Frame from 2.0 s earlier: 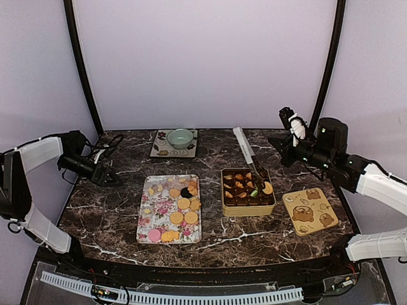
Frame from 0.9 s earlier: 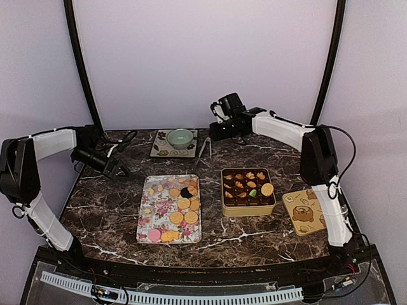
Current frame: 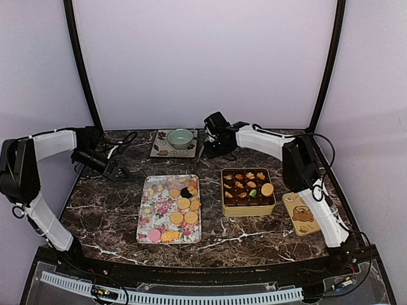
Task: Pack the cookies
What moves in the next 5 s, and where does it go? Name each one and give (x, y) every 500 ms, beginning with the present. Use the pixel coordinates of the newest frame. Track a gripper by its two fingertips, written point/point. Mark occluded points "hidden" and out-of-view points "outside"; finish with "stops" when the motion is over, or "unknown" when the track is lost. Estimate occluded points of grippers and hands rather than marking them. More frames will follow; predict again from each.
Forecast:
white-handled tongs: (205, 152) (206, 137) (208, 122) (183, 118) (163, 117) (154, 119) (161, 138) (165, 149) stops
robot's left gripper: (129, 178)/(134, 180) (129, 178)/(134, 180) (141, 159)/(143, 160) (155, 133)/(146, 129) (159, 136)/(150, 132) (155, 138)/(155, 138) (162, 173)/(162, 173) (161, 179)/(161, 179) (161, 179)/(161, 179) (160, 180)/(159, 181) (158, 180)/(158, 180)
robot's right gripper: (208, 154)/(216, 152) (213, 157)/(214, 157) (212, 124)/(213, 124) (176, 119)/(177, 119) (164, 117)/(164, 117) (154, 117)/(160, 117) (172, 123)/(177, 120) (178, 149)/(178, 145) (169, 139)/(172, 131) (163, 146)/(165, 140) (160, 143)/(163, 137)

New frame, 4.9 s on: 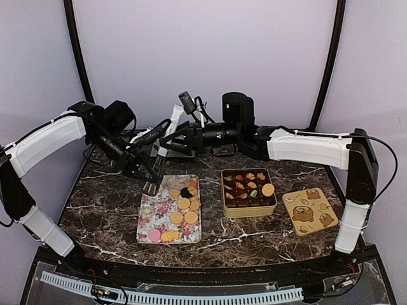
white-handled tongs: (163, 151) (163, 149) (164, 149) (166, 152) (165, 155) (168, 159) (183, 148) (227, 141) (267, 152) (279, 160) (281, 161)
robot's left gripper: (158, 181)/(158, 181) (158, 181)/(158, 181) (160, 178)/(160, 178) (159, 182)/(159, 182) (158, 184)/(158, 184) (160, 182)/(158, 186) (162, 170)/(161, 187) (142, 154)/(148, 166) (135, 153)/(142, 163) stops
robot's right gripper: (161, 145)/(164, 139) (163, 144)/(165, 140) (166, 141)/(166, 138) (171, 138)/(172, 136) (169, 143)/(169, 140) (173, 147)/(173, 146) (183, 140)/(185, 139) (230, 126)/(234, 123) (266, 143)/(272, 141) (278, 151)/(286, 148) (280, 154)/(288, 153)

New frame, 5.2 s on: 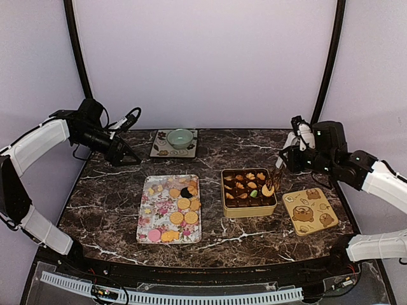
white-handled tongs: (281, 161) (282, 159) (281, 158) (274, 157) (271, 159) (270, 161) (267, 163) (266, 164) (265, 165) (259, 169) (237, 152)
round golden biscuit: (268, 190) (267, 190) (267, 190) (265, 189) (266, 191) (268, 190) (267, 190) (268, 189) (268, 187) (260, 197) (229, 183)
robot's right gripper: (281, 152)/(288, 151) (282, 151)/(288, 150) (279, 149)/(284, 148) (273, 151)/(277, 148) (270, 155)/(273, 150) (269, 157)/(272, 152) (265, 159)/(267, 154) (264, 162)/(265, 156) (261, 162)/(263, 156) (256, 166)/(257, 160) (239, 146)/(241, 139)

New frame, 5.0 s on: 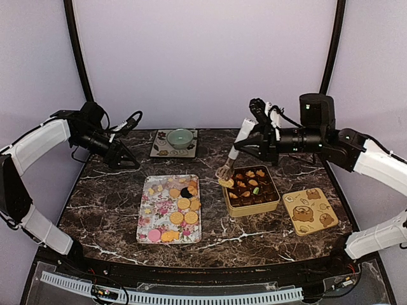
white-handled tongs: (235, 150) (205, 162) (175, 174) (164, 177) (166, 174) (169, 170) (195, 168) (228, 166) (262, 164) (272, 162) (272, 161)
round golden biscuit: (226, 182) (201, 192) (176, 203) (165, 208) stops
leaf-shaped tan cookie: (174, 193) (174, 193) (174, 193) (174, 193) (174, 193) (173, 193) (197, 191) (230, 188) (262, 186) (271, 186) (270, 187)
robot's left gripper: (135, 159)/(139, 166) (126, 164)/(133, 169) stops
robot's right gripper: (235, 146)/(236, 140) (165, 169)/(167, 164) (157, 176)/(163, 168) (162, 165)/(169, 157) (167, 159)/(173, 154) (165, 166)/(171, 159) (166, 167)/(170, 162) (218, 132)/(223, 127) (267, 156)/(272, 152) stops

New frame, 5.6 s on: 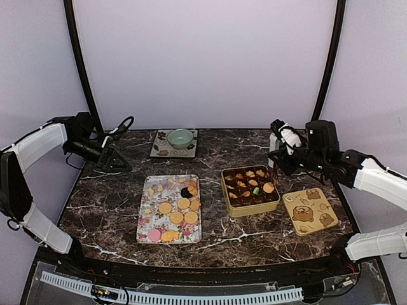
white-handled tongs: (272, 160) (270, 162) (242, 160) (207, 164) (194, 165) (189, 167) (191, 170) (194, 163) (198, 150) (195, 159) (192, 168)
robot's right gripper: (269, 154)/(275, 149) (267, 157)/(272, 152) (263, 146)/(267, 142) (201, 161)/(206, 156) (184, 157)/(190, 151) (183, 160)/(189, 155) (188, 165)/(194, 159) (189, 162)/(195, 156) (196, 141)/(202, 136) (187, 165)/(194, 158) (187, 165)/(194, 159)

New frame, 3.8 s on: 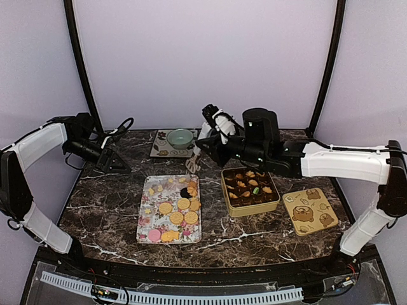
white-handled tongs: (199, 147) (196, 156) (193, 165) (192, 168) (197, 164) (203, 161) (221, 170) (240, 179) (232, 182) (224, 183) (225, 183)
gold cookie tin: (251, 191) (251, 191) (251, 191) (251, 191) (251, 191) (251, 191) (251, 191) (251, 191) (245, 195) (240, 198) (240, 198)
leaf-shaped tan cookie: (267, 190) (267, 190) (267, 190) (267, 190) (267, 190) (267, 190) hidden hidden hidden (258, 199) (258, 199)
flower-shaped orange cookie: (191, 191) (192, 191) (192, 191) (193, 189) (195, 184) (200, 181) (218, 190) (236, 200) (230, 205) (221, 208) (222, 208)
black sandwich cookie: (186, 193) (185, 193) (185, 193) (184, 193) (180, 196) (177, 198) stops
robot's right gripper: (197, 143)/(202, 138) (188, 166)/(193, 159) (187, 165)/(194, 158) (186, 168)/(193, 161) (189, 167)/(193, 162) (204, 147)/(209, 142) (243, 161)/(247, 155) (241, 176)/(244, 170) (223, 179)/(227, 174) (221, 179)/(225, 173) (224, 179)/(228, 173)

